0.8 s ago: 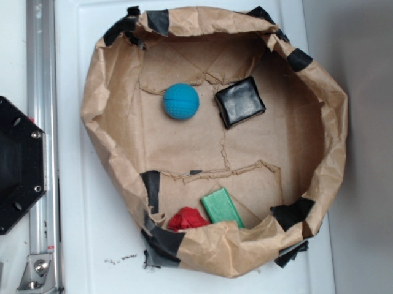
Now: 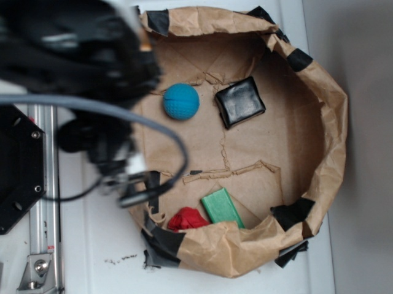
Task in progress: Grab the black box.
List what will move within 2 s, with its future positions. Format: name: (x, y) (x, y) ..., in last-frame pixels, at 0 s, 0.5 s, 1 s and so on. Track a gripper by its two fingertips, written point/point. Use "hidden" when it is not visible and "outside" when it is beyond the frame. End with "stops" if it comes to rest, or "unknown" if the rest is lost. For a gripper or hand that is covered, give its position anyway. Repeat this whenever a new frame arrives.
robot gripper: (128, 158)/(133, 77) (215, 142)/(212, 69) (242, 134)/(233, 72) (250, 126)/(243, 84) (246, 132)/(240, 84)

